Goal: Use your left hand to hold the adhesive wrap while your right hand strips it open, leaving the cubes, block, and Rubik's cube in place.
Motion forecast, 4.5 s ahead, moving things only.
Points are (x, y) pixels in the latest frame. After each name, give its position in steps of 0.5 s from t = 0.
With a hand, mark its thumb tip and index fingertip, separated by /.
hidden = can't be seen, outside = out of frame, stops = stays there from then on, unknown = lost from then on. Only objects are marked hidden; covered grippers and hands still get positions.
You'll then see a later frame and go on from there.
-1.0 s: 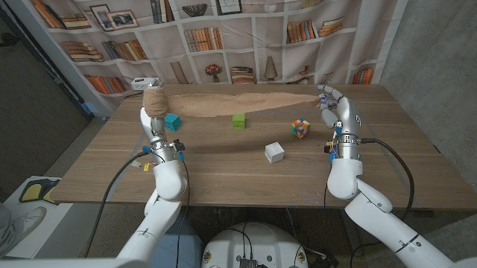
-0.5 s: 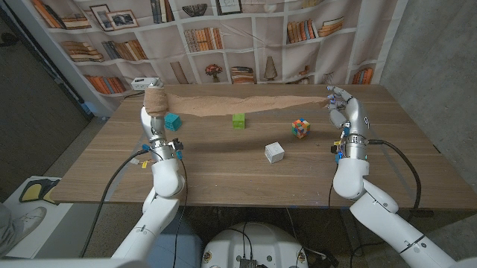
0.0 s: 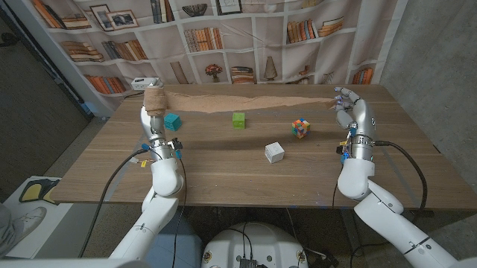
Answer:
tan adhesive wrap roll: (222, 102) (225, 102) (227, 101) (230, 101) (233, 105) (237, 106) (240, 109) (242, 112) (244, 117) (244, 120)
right robot hand: (335, 103)/(336, 98) (343, 105)/(344, 99) (350, 104)/(351, 98) (357, 103)/(358, 98) (365, 107)/(366, 101) (372, 109)/(374, 104) (377, 112)/(379, 106) (382, 114)/(383, 107) stops

